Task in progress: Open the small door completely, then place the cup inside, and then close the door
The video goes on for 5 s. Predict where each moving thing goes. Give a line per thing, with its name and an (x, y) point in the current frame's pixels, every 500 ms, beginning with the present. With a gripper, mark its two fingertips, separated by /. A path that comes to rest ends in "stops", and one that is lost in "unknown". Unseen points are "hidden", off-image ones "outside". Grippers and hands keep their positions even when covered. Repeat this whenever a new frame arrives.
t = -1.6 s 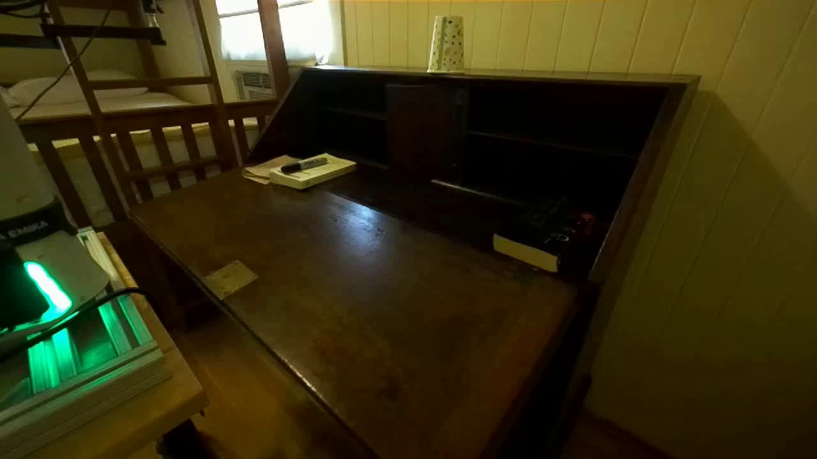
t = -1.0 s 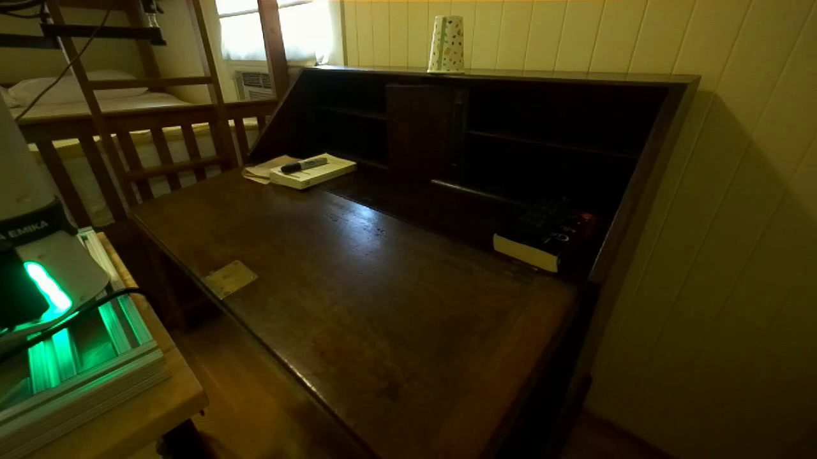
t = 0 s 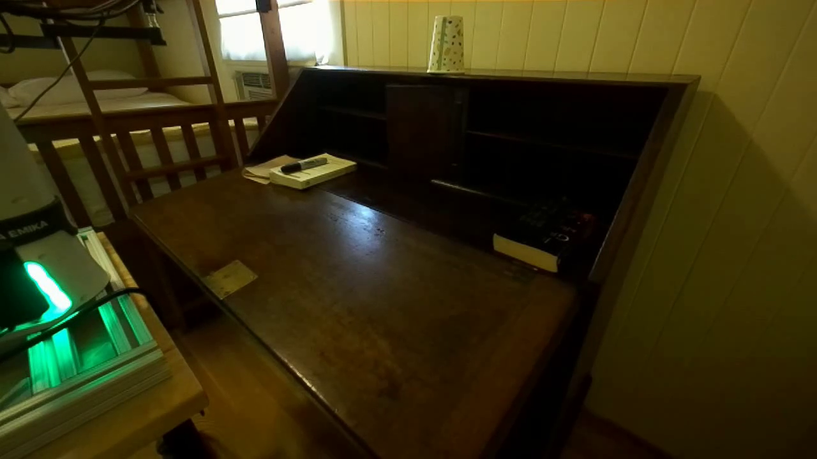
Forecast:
gripper: (268, 9)/(266, 12) (279, 22)/(278, 23) (288, 15)/(284, 17) (320, 16)/(312, 13) (350, 34)/(341, 27) (367, 61)/(357, 53) (382, 76)/(369, 70) (395, 81)/(381, 77) (405, 86)/(391, 83) (409, 86)/(395, 85) (413, 91)/(399, 93)

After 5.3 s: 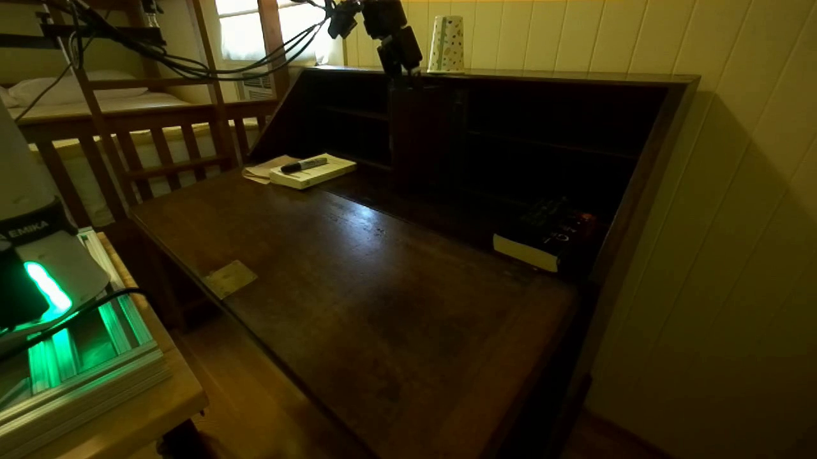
small dark wooden door: (421, 138) (426, 141) (426, 142) (426, 142) (426, 142) (426, 142) (426, 142) (431, 142) stops
gripper: (420, 88)/(405, 93) (434, 75)/(417, 87) (433, 72)/(417, 87) (427, 64)/(411, 77) (405, 64)/(390, 71) (406, 79)/(393, 79) (413, 91)/(403, 88) (419, 101)/(412, 97) (428, 94)/(424, 90) (417, 32)/(414, 33) outside

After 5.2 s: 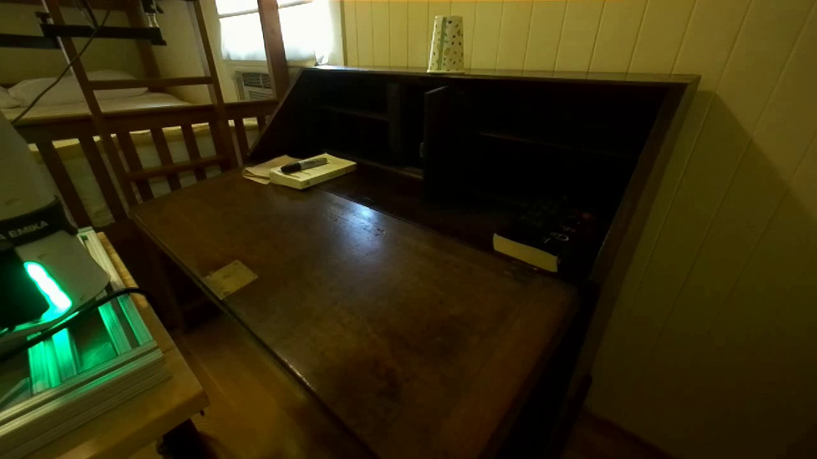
gripper: outside outside outside (438, 0)/outside (444, 7)/outside (446, 13)/(446, 1) (447, 21)/(447, 10) (450, 23)/(449, 11) (452, 26)/(451, 14) stops

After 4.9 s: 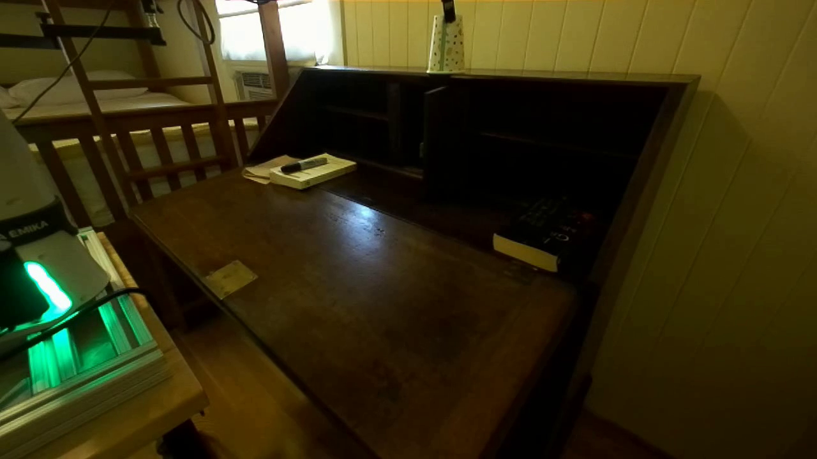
polka-dot paper cup: (447, 45) (427, 37) (401, 32) (386, 50) (386, 80) (390, 96) (396, 111) (405, 119) (409, 125) (412, 129) (415, 133)
gripper: (452, 21)/(452, 20) (435, 11)/(434, 11) (402, 2)/(402, 1) (390, 25)/(390, 25) (387, 57)/(387, 57) (392, 73)/(392, 72) (396, 91)/(396, 91) (406, 101)/(406, 101) (414, 106)/(414, 105) (414, 112)/(414, 111) (414, 118)/(414, 117)

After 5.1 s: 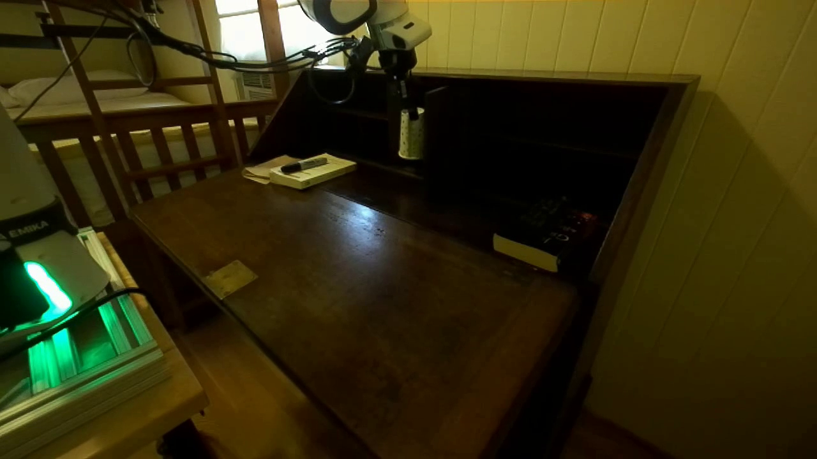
polka-dot paper cup: (415, 134) (419, 139) (423, 143) (421, 143) (420, 143) (421, 145) (425, 152) stops
gripper: (415, 119)/(415, 118) (420, 124)/(420, 124) (423, 128)/(423, 127) (422, 129)/(422, 129) (420, 129)/(420, 129) (422, 131)/(422, 131) (425, 136)/(425, 127) (424, 139)/(425, 120) (421, 136)/(422, 116) (421, 119)/(421, 109) (410, 119)/(410, 118)

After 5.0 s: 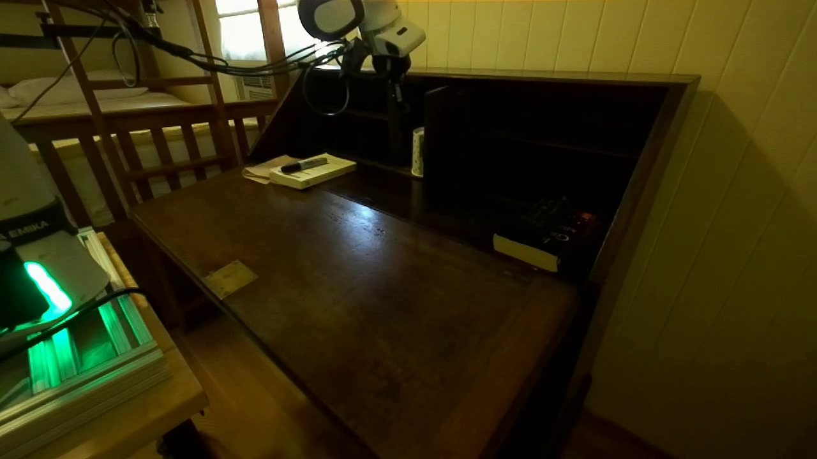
gripper: (410, 119)/(410, 118) (406, 128)/(406, 128) (406, 128)/(406, 128) (405, 134)/(405, 134) (400, 138)/(400, 138) (405, 150)/(404, 150) (407, 148)/(407, 148) (414, 151)/(414, 151) (419, 148)/(419, 148) (424, 151)/(424, 150) (428, 147)/(428, 147)

